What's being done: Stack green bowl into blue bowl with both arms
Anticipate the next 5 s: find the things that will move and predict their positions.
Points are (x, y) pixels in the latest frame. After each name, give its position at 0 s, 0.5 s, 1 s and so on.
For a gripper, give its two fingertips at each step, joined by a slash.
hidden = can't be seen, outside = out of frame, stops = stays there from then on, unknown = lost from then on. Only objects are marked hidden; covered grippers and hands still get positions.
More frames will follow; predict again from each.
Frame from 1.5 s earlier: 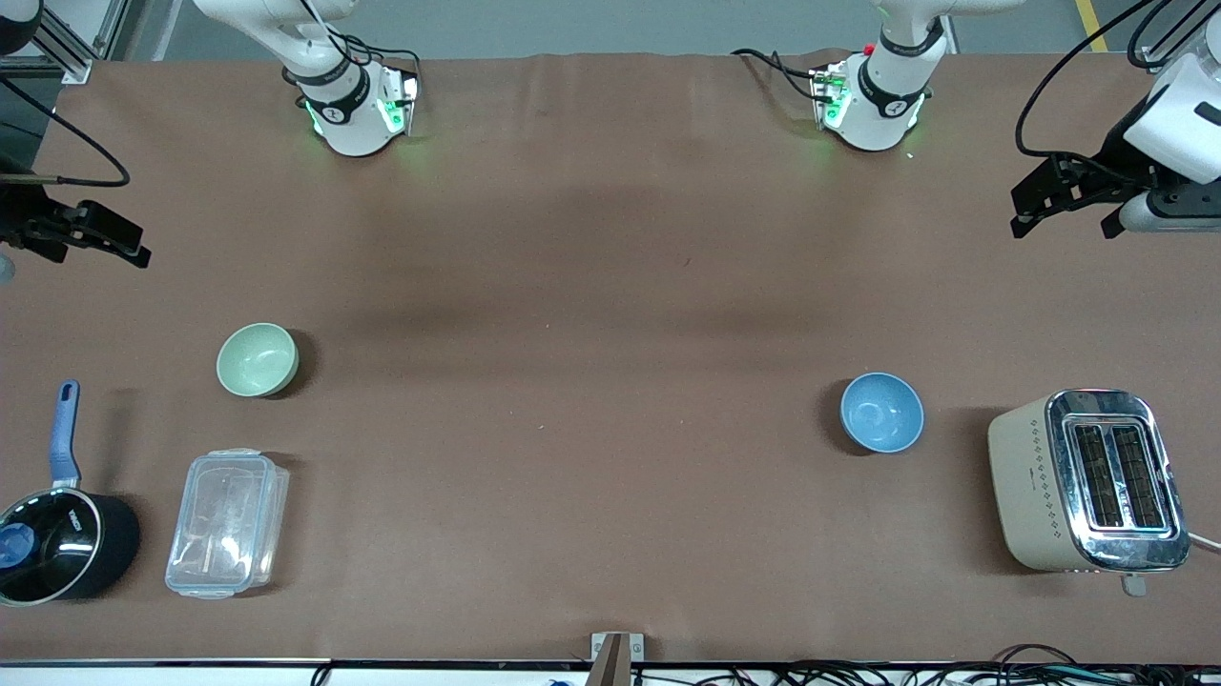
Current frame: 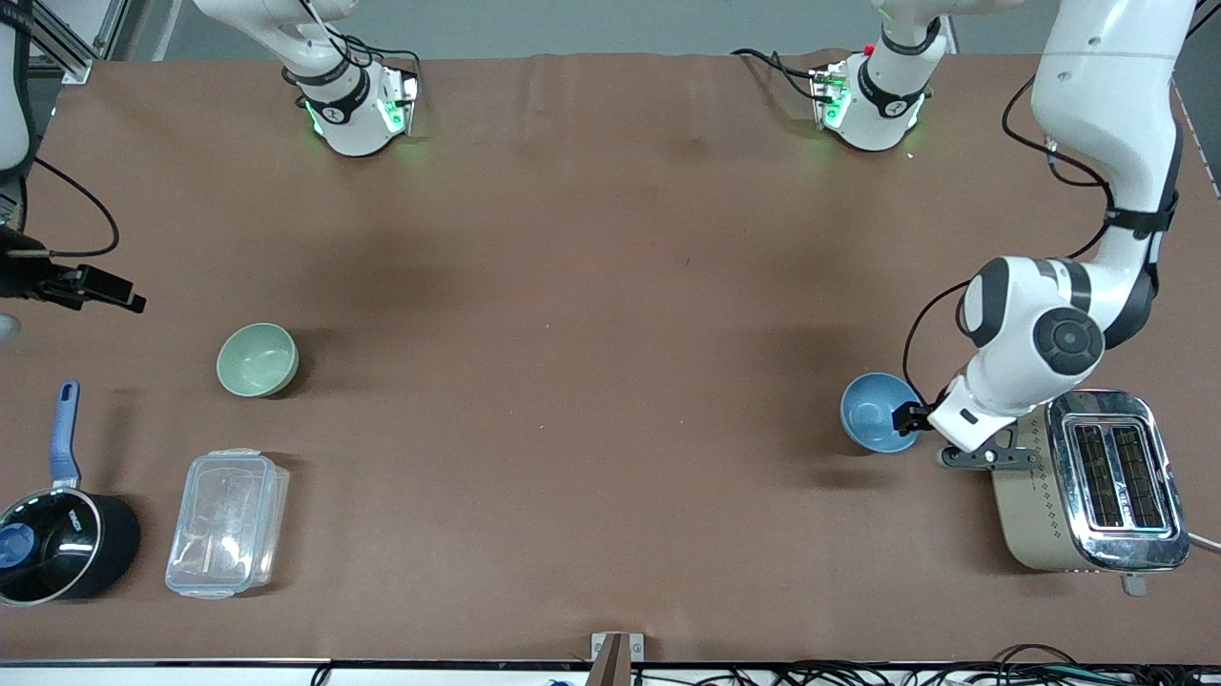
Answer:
green bowl: (258, 360) (258, 360) (258, 360) (258, 363) (258, 365) (259, 367) (276, 361) (366, 361) (467, 362) (547, 360) (551, 351)
blue bowl: (881, 414) (881, 414) (854, 428) (754, 403) (650, 377) (555, 353) (555, 354) (555, 354) (555, 354) (555, 354) hidden
robot's left gripper: (903, 432)/(954, 433) (901, 428)/(931, 428) (893, 429)/(896, 429) (745, 402)/(747, 401) (612, 353)/(614, 353) (583, 350)/(589, 348) (657, 410)/(704, 402) (876, 381)/(955, 375) (987, 288)/(1073, 293) (1006, 241)/(1092, 244) (1004, 236)/(1089, 240)
robot's right gripper: (85, 305)/(142, 307) (168, 348)/(211, 351) (207, 357)/(244, 358) (226, 356)/(248, 357) (244, 358)/(248, 359) (233, 368)/(235, 369) (245, 360)/(248, 360) (340, 353)/(343, 353) (449, 351)/(452, 352) (521, 350)/(523, 351) (526, 339)/(528, 340)

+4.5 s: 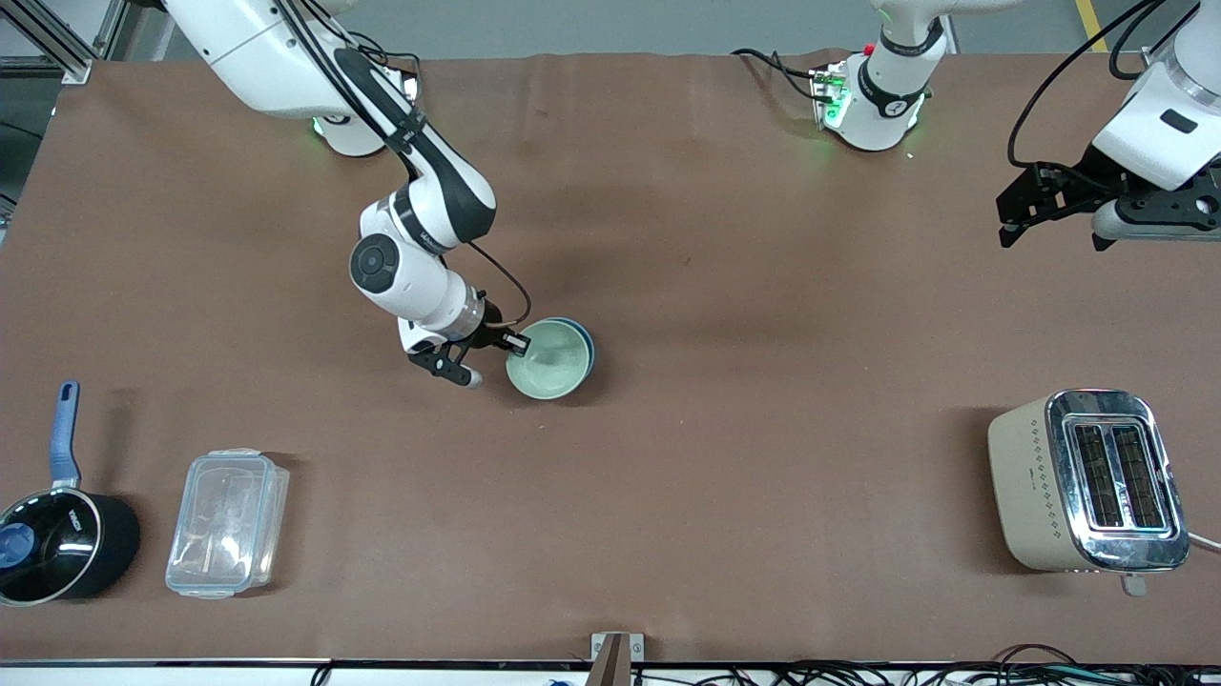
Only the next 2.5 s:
robot's right gripper: (521, 350)/(523, 351) (526, 339)/(528, 340) (523, 334)/(526, 335) (516, 338)/(523, 341) (452, 333)/(490, 348) (220, 340)/(275, 350)

